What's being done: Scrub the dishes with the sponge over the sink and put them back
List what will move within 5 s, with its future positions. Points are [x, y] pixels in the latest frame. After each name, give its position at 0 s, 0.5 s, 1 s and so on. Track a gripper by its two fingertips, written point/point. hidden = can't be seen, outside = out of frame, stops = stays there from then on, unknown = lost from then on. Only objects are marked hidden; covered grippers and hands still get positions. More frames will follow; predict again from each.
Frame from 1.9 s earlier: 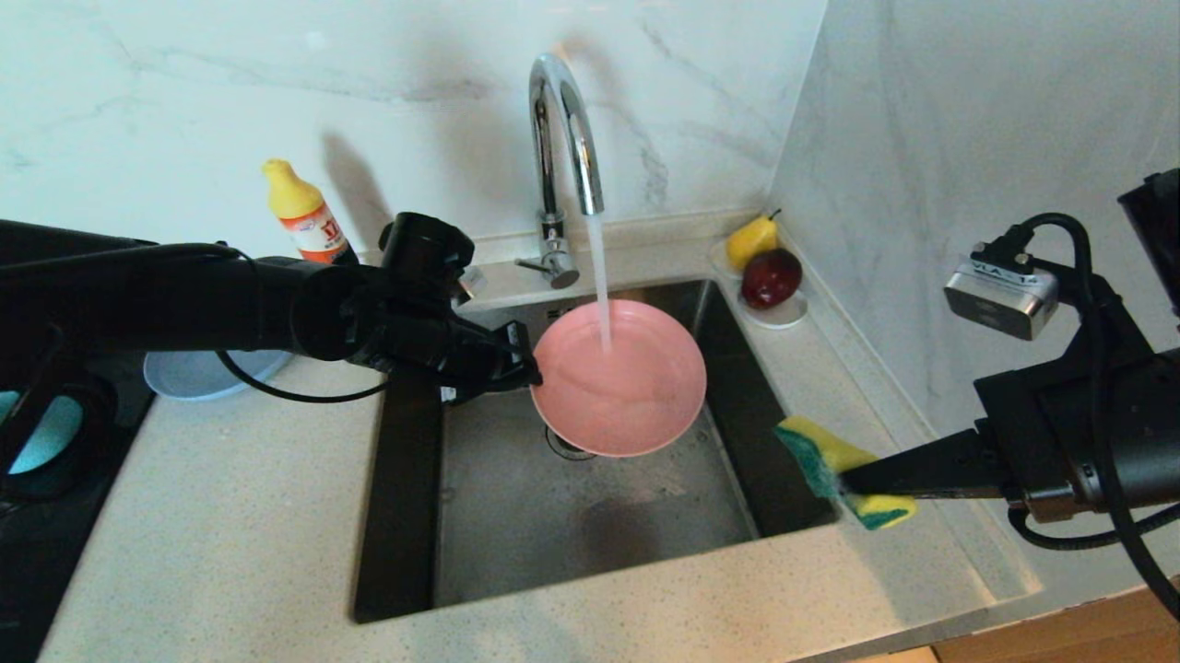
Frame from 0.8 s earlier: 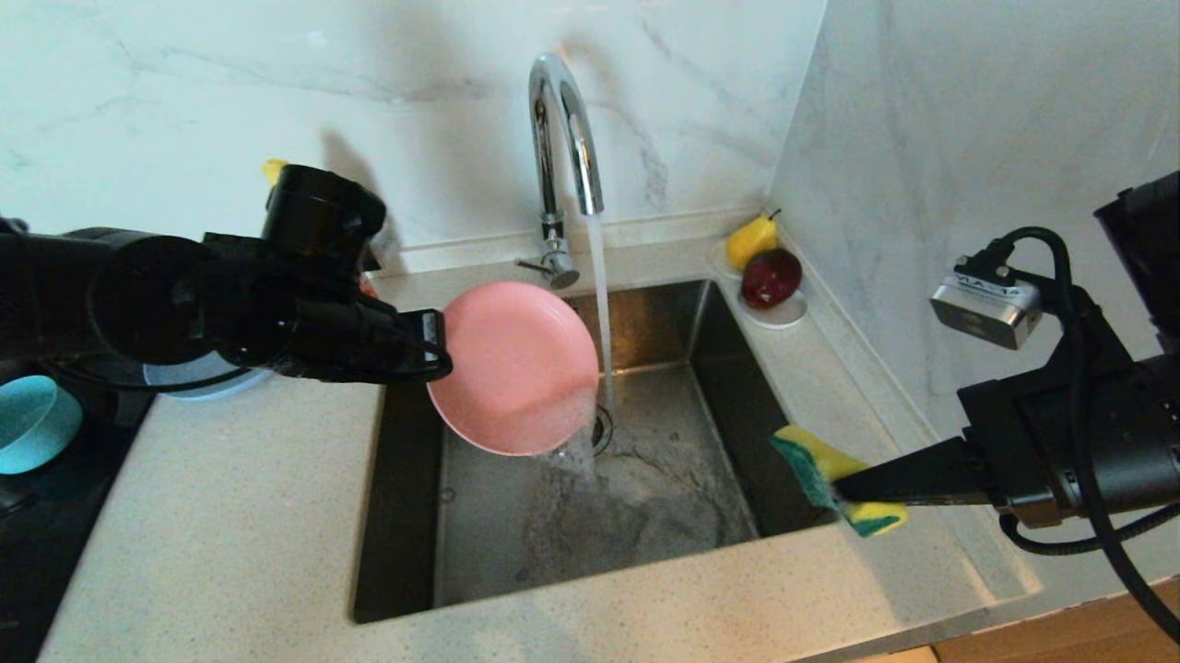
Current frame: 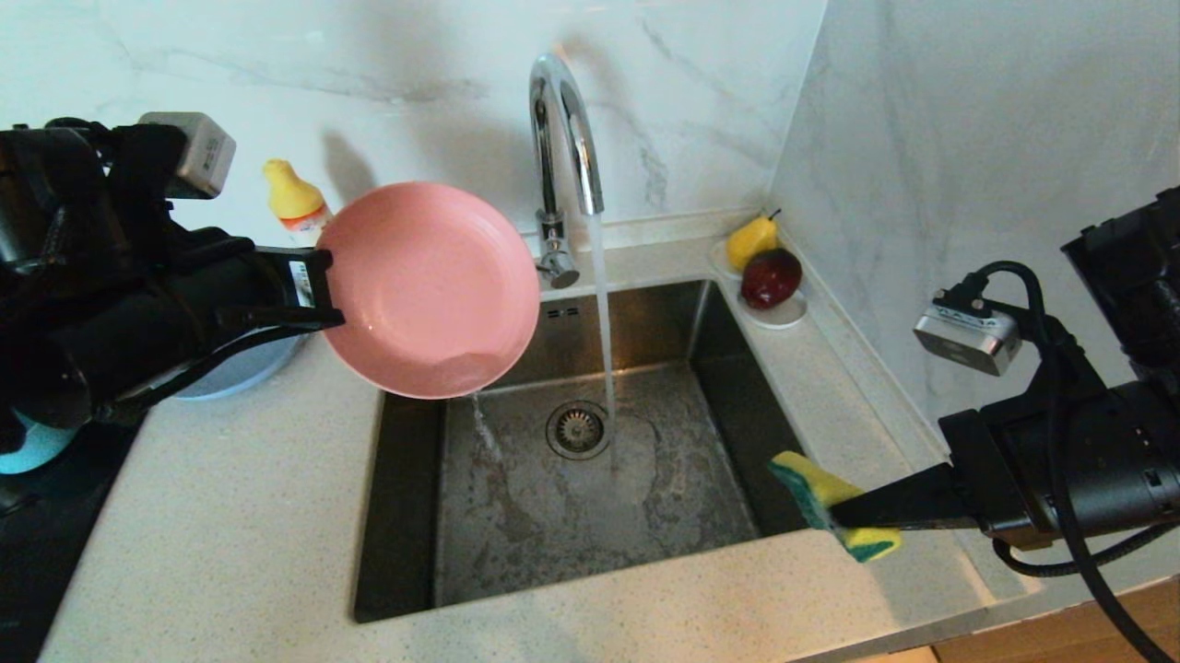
pink plate: [426, 289] [424, 301] [459, 386] [491, 443] [519, 478] [543, 506] [548, 506] [548, 511] [546, 515] stops
yellow and green sponge: [832, 506] [830, 508] [828, 494] [779, 502] [696, 525] [621, 552] [572, 596] [535, 616] [524, 598] [532, 554] [550, 502]
robot's left gripper: [319, 257]/[320, 257] [314, 260]/[315, 260] [361, 352]/[362, 352] [373, 403]/[374, 403] [398, 399]/[399, 400] [450, 421]/[451, 422] [455, 423]/[456, 423] [459, 418]/[460, 419] [454, 430]/[455, 430] stops
robot's right gripper: [830, 527]/[832, 527] [827, 529]/[828, 529] [831, 519]/[832, 520] [798, 491]/[799, 491] [686, 547]/[688, 547] [607, 589]/[609, 588] [555, 637]/[558, 636] [512, 661]/[515, 660] [498, 635]/[501, 635] [525, 564]/[527, 564] [543, 509]/[545, 509]

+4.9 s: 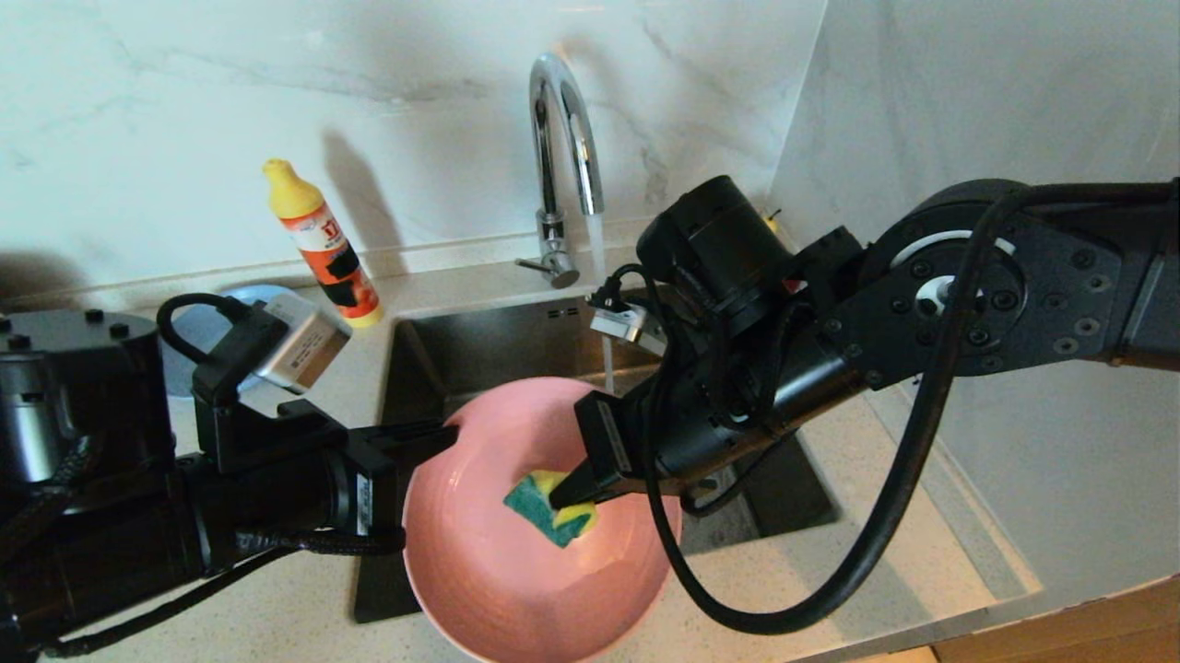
yellow and green sponge: [551, 506] [539, 472] [513, 505] [507, 554] [519, 550] [535, 533] [560, 503] [591, 545] [570, 606] [576, 544] [583, 483]
robot's right gripper: [541, 516]/[543, 516] [518, 485]/[520, 485] [484, 537]/[487, 537] [484, 595]/[487, 594] [463, 634]/[466, 633] [497, 591]/[499, 591] [558, 508]/[560, 508] [594, 558]/[596, 558] [559, 623]/[562, 622] [525, 549]/[527, 549] [580, 486]/[582, 486]

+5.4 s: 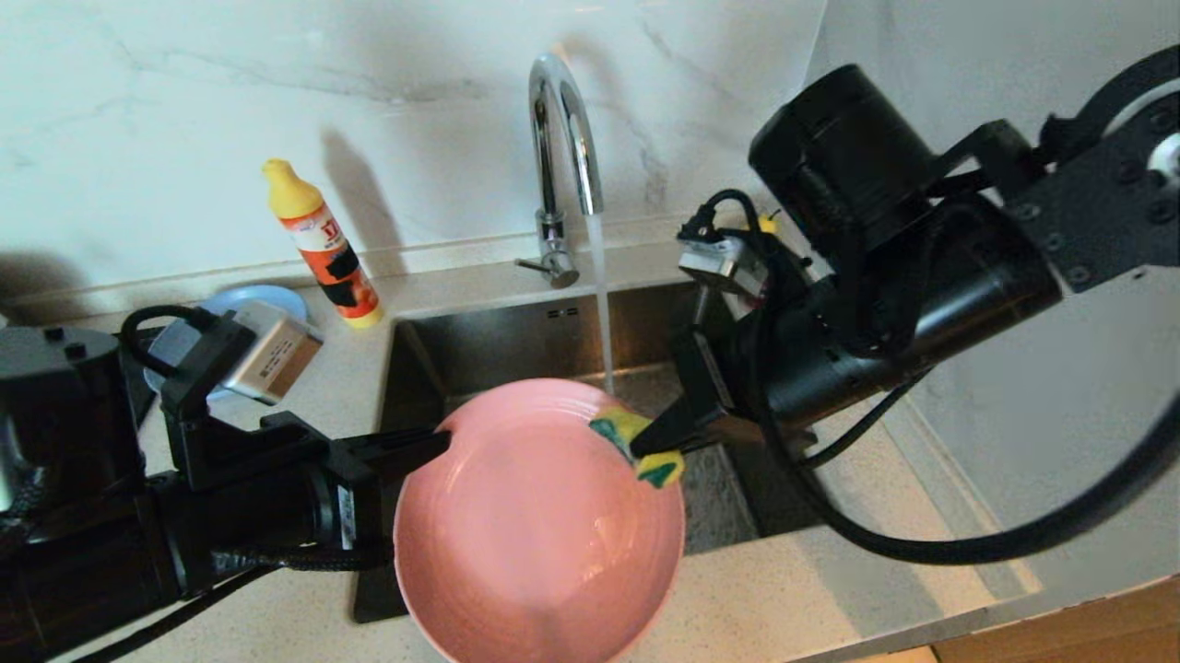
pink plate: [538, 527] [553, 502] [607, 411] [630, 391] [626, 385] [615, 382] [605, 379] [533, 393] [476, 386] [422, 374] [370, 369]
yellow and green sponge: [638, 446] [734, 368] [855, 387] [875, 410] [870, 420] [858, 427] [846, 435] [852, 415] [849, 413] [844, 417] [839, 421]
robot's left gripper: [439, 435]/[440, 436] [453, 423]/[454, 423] [516, 364]/[517, 364] [548, 351]/[549, 351] [558, 355]/[558, 355] [558, 342]/[558, 342] [523, 341]/[524, 341] [449, 352]/[449, 352] [351, 324]/[353, 324] [300, 311]/[302, 311] [270, 310]/[272, 311]
robot's right gripper: [625, 464]/[627, 464] [731, 381]/[732, 382] [858, 407]/[859, 408] [880, 428]/[880, 429] [884, 454]/[884, 455] [841, 459]/[841, 460] [846, 458]/[847, 458] [856, 430]/[857, 430] [847, 430]/[848, 431] [842, 432]/[844, 433] [837, 435]/[838, 436]

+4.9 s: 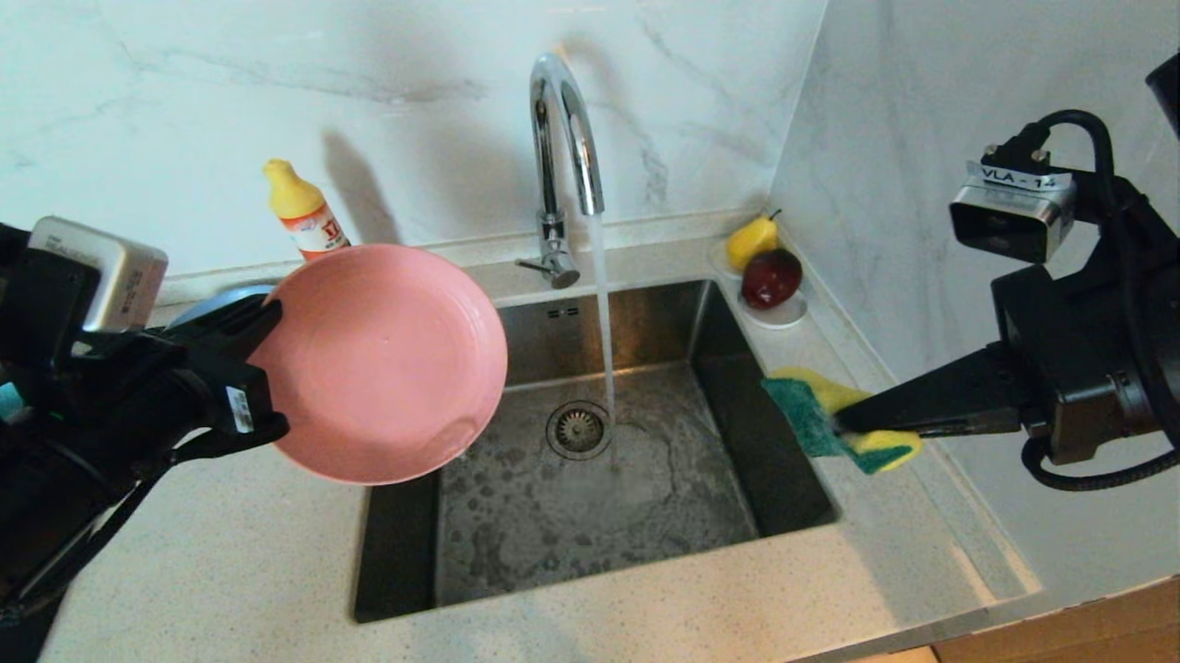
pink plate: [376, 363] [326, 412] [277, 460] [216, 457] [190, 476] [168, 492] [160, 505] [155, 500] [163, 514] [169, 523] [171, 521]
yellow and green sponge: [839, 420] [840, 429] [841, 438] [830, 433] [815, 430] [813, 429] [813, 432] [811, 437] [808, 440] [809, 443] [817, 446]
robot's left gripper: [270, 307]/[271, 307] [266, 365]/[268, 365] [156, 421]/[158, 421] [80, 451]/[81, 450] [69, 484]/[70, 483] [48, 509]/[50, 508] [48, 527]/[49, 526] [41, 516]/[43, 515] [26, 537]/[69, 505] outside/[52, 461] [25, 370]/[26, 369]
robot's right gripper: [837, 433]/[838, 434] [838, 442]/[839, 443] [838, 452]/[839, 453] [822, 441]/[824, 442] [808, 444]/[809, 445] [809, 441]/[810, 442] [809, 443]/[810, 444] [803, 445]/[804, 446] [799, 455]/[801, 455] [802, 450]/[803, 451] [813, 458]/[815, 459]

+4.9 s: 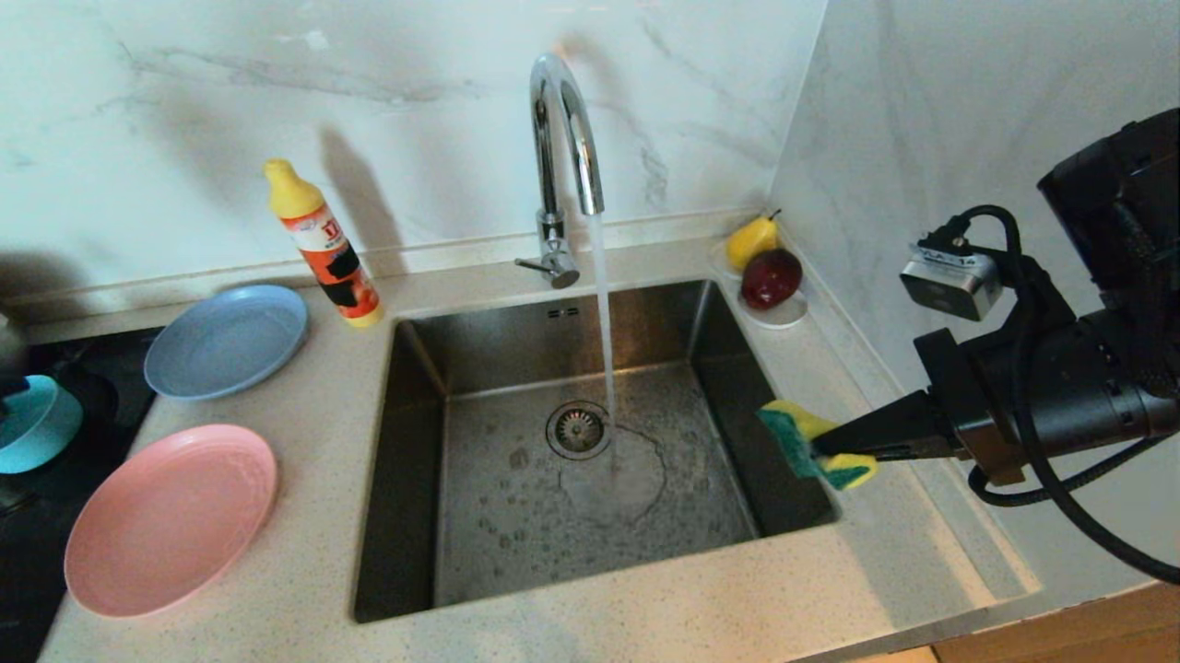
yellow and green sponge: [817, 446] [817, 447] [814, 449] [810, 452] [807, 454] [814, 462] [824, 462] [832, 466] [846, 475] [870, 486] [909, 516]
robot's left gripper: [14, 386]/[17, 385] [174, 265]/[175, 265] [150, 248]/[151, 248] [44, 450]/[45, 451] [33, 553]/[34, 554] outside outside outside stops
robot's right gripper: [812, 457]/[813, 458] [813, 459]/[814, 460] [812, 467]/[813, 468] [815, 467]/[817, 468] [800, 461]/[802, 461] [811, 478]/[813, 479] [817, 474]/[818, 474] [828, 481]/[830, 482] [838, 486]/[839, 487] [864, 504]/[865, 504] [912, 539]/[914, 538]

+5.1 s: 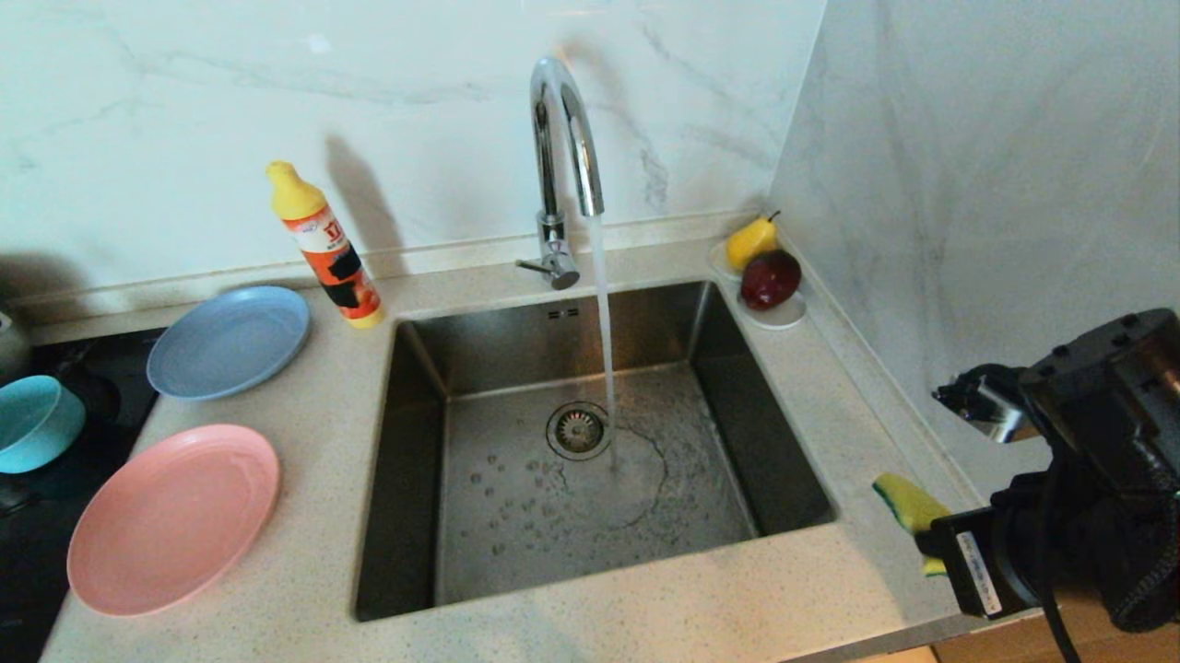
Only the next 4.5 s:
yellow and green sponge: [918, 525] [915, 568] [900, 550] [884, 528] [879, 510] [874, 492] [870, 477] [876, 478] [873, 473] [874, 468]
robot's right gripper: [917, 544]/[919, 544] [905, 586]/[907, 585] [885, 573]/[887, 573] [873, 550]/[874, 550] [876, 515]/[878, 515] [862, 488]/[863, 488] [860, 494]/[862, 493] [853, 499]/[882, 491] [825, 504]/[895, 486] [817, 507]/[905, 492]

